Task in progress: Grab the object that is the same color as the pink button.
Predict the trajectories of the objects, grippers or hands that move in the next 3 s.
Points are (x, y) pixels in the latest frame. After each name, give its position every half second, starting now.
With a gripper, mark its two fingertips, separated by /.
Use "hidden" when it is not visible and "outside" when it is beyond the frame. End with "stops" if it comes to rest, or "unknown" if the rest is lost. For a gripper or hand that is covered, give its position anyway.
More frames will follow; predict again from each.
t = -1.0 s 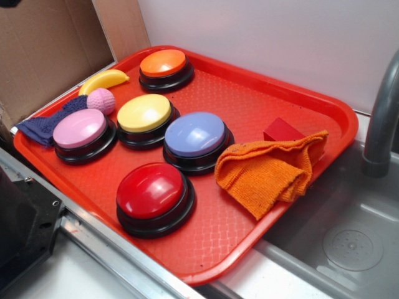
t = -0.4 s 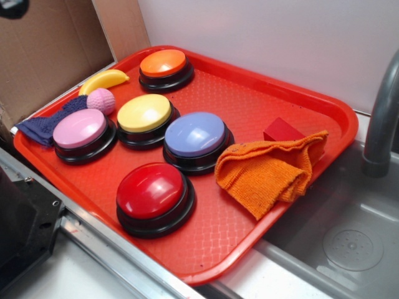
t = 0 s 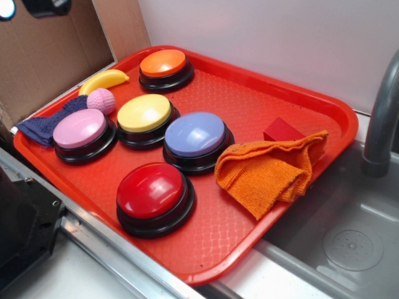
pink textured ball: (101, 102) (101, 102) (101, 102) (104, 102) (110, 100) (108, 92) (108, 67)
robot's right gripper: (7, 20)/(53, 15) (42, 51)/(87, 39) (67, 81)/(109, 70) (72, 99)/(113, 91) (90, 106)/(128, 98) (93, 103)/(120, 98) (113, 55)/(139, 51)

